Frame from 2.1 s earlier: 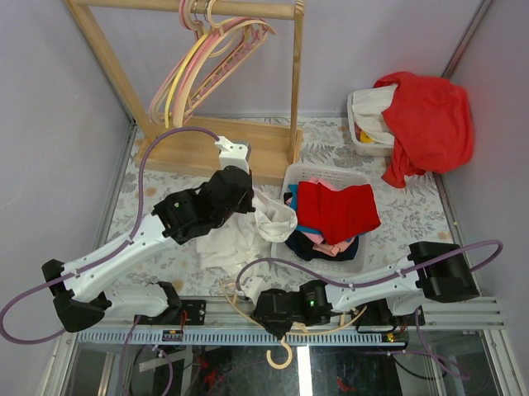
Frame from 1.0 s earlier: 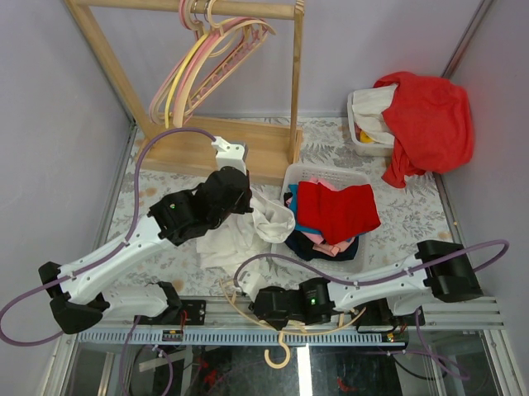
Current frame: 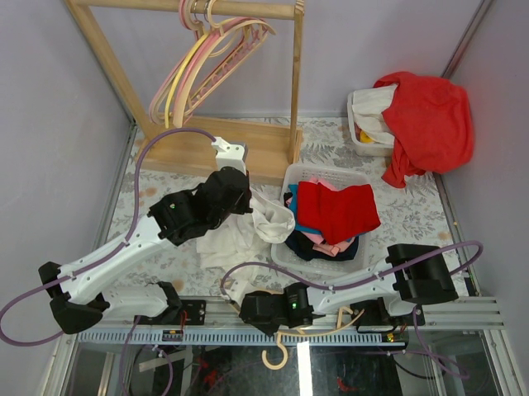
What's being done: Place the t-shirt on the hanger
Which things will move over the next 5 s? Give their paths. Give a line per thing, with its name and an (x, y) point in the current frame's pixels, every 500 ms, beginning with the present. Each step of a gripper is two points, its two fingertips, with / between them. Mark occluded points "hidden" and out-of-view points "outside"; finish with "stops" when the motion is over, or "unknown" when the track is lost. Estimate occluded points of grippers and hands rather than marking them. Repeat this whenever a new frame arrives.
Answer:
peach plastic hanger: (287, 322) (288, 320) (288, 319) (288, 320) (287, 321) (286, 321) (289, 317) (297, 300) (306, 283) (305, 281) (296, 294)
robot's left gripper: (249, 193)/(249, 193) (249, 193)/(250, 193) (249, 193)/(250, 193) (249, 193)/(250, 193) (249, 193)/(250, 193) (250, 193)/(250, 193) (245, 193)/(245, 193) (245, 193)/(245, 193) (240, 189)/(240, 189) stops
robot's right gripper: (259, 328)/(263, 321) (265, 321)/(268, 315) (265, 322)/(270, 312) (264, 326)/(270, 316) (263, 319)/(266, 314) (261, 324)/(266, 316) (252, 329)/(262, 315) (255, 316)/(255, 316) (281, 289)/(281, 289) (299, 270)/(299, 270) (272, 293)/(272, 293)

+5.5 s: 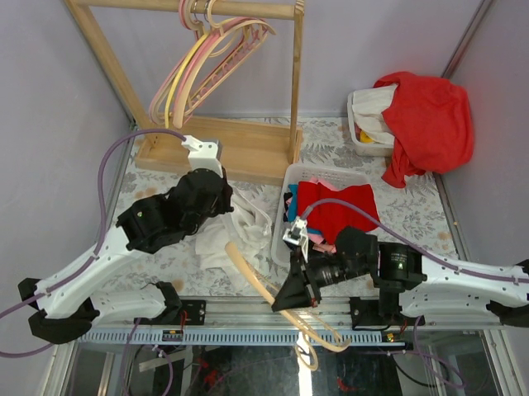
white printed t-shirt: (232, 233) (231, 234) (231, 233) (232, 232) (232, 231) (234, 224) (239, 217) (250, 211) (253, 205) (261, 198) (274, 195)
peach plastic hanger: (287, 308) (285, 283) (284, 275) (282, 268) (281, 260) (276, 243) (274, 225) (278, 209) (279, 205) (283, 200) (292, 198)
robot's left gripper: (230, 188)/(231, 188) (228, 190)/(228, 190) (247, 190)/(247, 190) (245, 183)/(245, 183) (253, 183)/(253, 183) (283, 197)/(283, 197) (265, 206)/(265, 206) (288, 218)/(288, 218) (294, 226)/(295, 227) (295, 233)/(305, 240) (293, 234)/(310, 248)
robot's right gripper: (272, 306)/(272, 306) (272, 267)/(272, 267) (265, 249)/(265, 249) (273, 233)/(273, 233) (263, 230)/(263, 230) (245, 212)/(245, 212) (264, 182)/(264, 182) (273, 188)/(273, 188) (273, 193)/(273, 193) (280, 195)/(280, 195) (296, 202)/(296, 202)

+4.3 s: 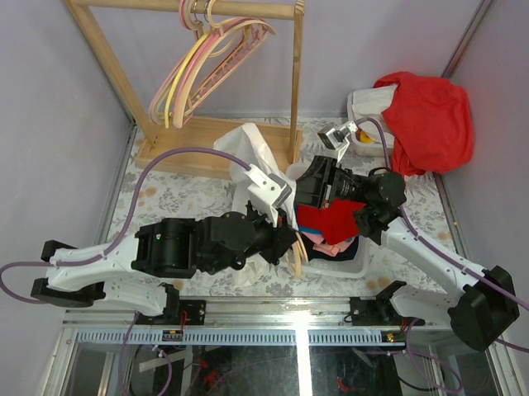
white printed t-shirt: (255, 200) (273, 194) (276, 196) (274, 200) (271, 204) (270, 206) (270, 206) (271, 205) (263, 201) (253, 198) (248, 192)
peach plastic hanger: (279, 202) (291, 196) (294, 202) (294, 206) (292, 209) (292, 210) (292, 210) (290, 207) (274, 203) (259, 205) (255, 198)
robot's left gripper: (300, 234)/(302, 235) (294, 235)/(310, 247) (291, 230)/(308, 245) (270, 200)/(288, 211) (287, 188)/(312, 197) (271, 187)/(297, 194) (274, 183)/(300, 188) (298, 184)/(301, 184) (286, 181)/(289, 181) (271, 177)/(273, 178) (273, 168)/(276, 168)
robot's right gripper: (278, 194)/(278, 194) (292, 200)/(292, 200) (297, 207)/(297, 207) (294, 210)/(294, 210) (292, 214)/(292, 214) (292, 215)/(292, 215) (292, 215)/(292, 215) (288, 214)/(288, 214) (295, 222)/(292, 211) (300, 234)/(298, 219) (291, 247)/(291, 236)

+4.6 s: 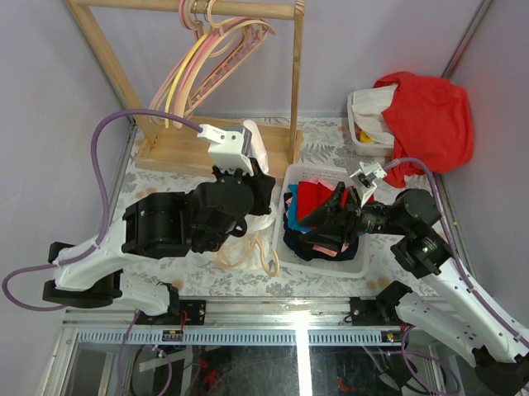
white printed t-shirt: (250, 198) (248, 190) (246, 182) (250, 183) (248, 182) (249, 183) (250, 184) (249, 182) (247, 183) (249, 184) (250, 186)
peach plastic hanger: (255, 205) (255, 195) (255, 185) (258, 188) (257, 186) (258, 188) (260, 188) (260, 185) (259, 187) (262, 192) (263, 195)
robot's left gripper: (270, 177)/(273, 177) (276, 163)/(278, 164) (268, 151)/(270, 151) (273, 154)/(275, 155) (272, 153)/(275, 153) (272, 153)/(274, 153) (275, 156)/(277, 156) (280, 148)/(281, 148) (273, 147)/(274, 148) (274, 147)/(276, 147) (278, 147)/(280, 147)
robot's right gripper: (299, 236)/(297, 221) (284, 251)/(284, 240) (263, 233)/(268, 226) (253, 219)/(260, 214) (250, 219)/(256, 217) (252, 215)/(259, 213) (256, 211)/(256, 211) (258, 228)/(258, 228) (260, 238)/(260, 238) (248, 241)/(248, 241) (248, 258)/(248, 258)

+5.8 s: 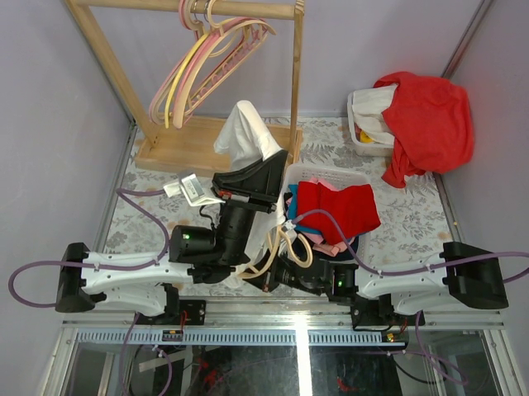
white printed t-shirt: (251, 189) (250, 192) (248, 196) (249, 197) (250, 197) (240, 201) (230, 206) (233, 207) (237, 207) (238, 203) (230, 194)
peach plastic hanger: (264, 199) (265, 203) (265, 206) (266, 207) (267, 207) (257, 210) (247, 209) (248, 207) (249, 206) (248, 201) (240, 179)
robot's left gripper: (281, 147)/(283, 147) (281, 154)/(282, 155) (282, 157)/(284, 158) (296, 161)/(299, 162) (290, 156)/(293, 156) (274, 152)/(277, 153) (255, 149)/(256, 150) (256, 146)/(257, 146) (251, 143)/(252, 143) (250, 148)/(251, 148) (216, 132)/(216, 131)
robot's right gripper: (240, 275)/(240, 275) (245, 280)/(245, 280) (254, 280)/(254, 280) (255, 281)/(255, 281) (237, 293)/(237, 293) (239, 296)/(239, 296) (240, 303)/(240, 303) (244, 309)/(244, 309) (273, 292)/(273, 292) (259, 245)/(259, 245) (268, 219)/(268, 219)

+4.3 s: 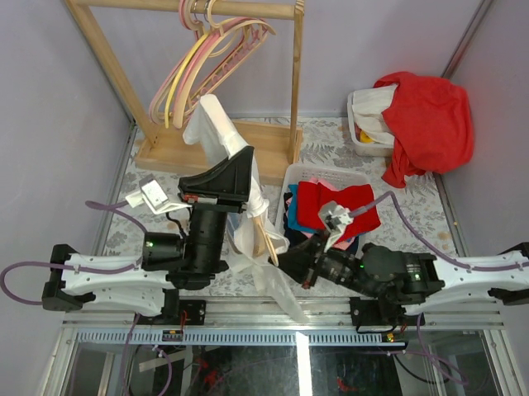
white printed t-shirt: (241, 206) (233, 197) (239, 199) (249, 210) (254, 211) (266, 218) (275, 222) (279, 201) (292, 170) (296, 150) (275, 136)
peach plastic hanger: (250, 208) (242, 186) (242, 180) (256, 198) (261, 197) (267, 189) (272, 179) (280, 154) (286, 98) (284, 66) (256, 64)
robot's left gripper: (250, 146)/(251, 146) (222, 137)/(223, 137) (220, 136)/(221, 134) (243, 155)/(244, 154) (248, 156)/(249, 154) (226, 139)/(227, 137) (165, 139)/(178, 111) (146, 146)/(164, 121) (155, 147)/(179, 124) (150, 146)/(175, 125) (137, 147)/(162, 126)
robot's right gripper: (268, 257)/(268, 257) (262, 230)/(262, 230) (300, 216)/(304, 212) (304, 230)/(318, 214) (291, 239)/(305, 221) (295, 226)/(297, 222) (302, 208)/(304, 203) (313, 184)/(316, 179) (314, 134)/(319, 131) (300, 104)/(306, 103) (259, 99)/(263, 98)

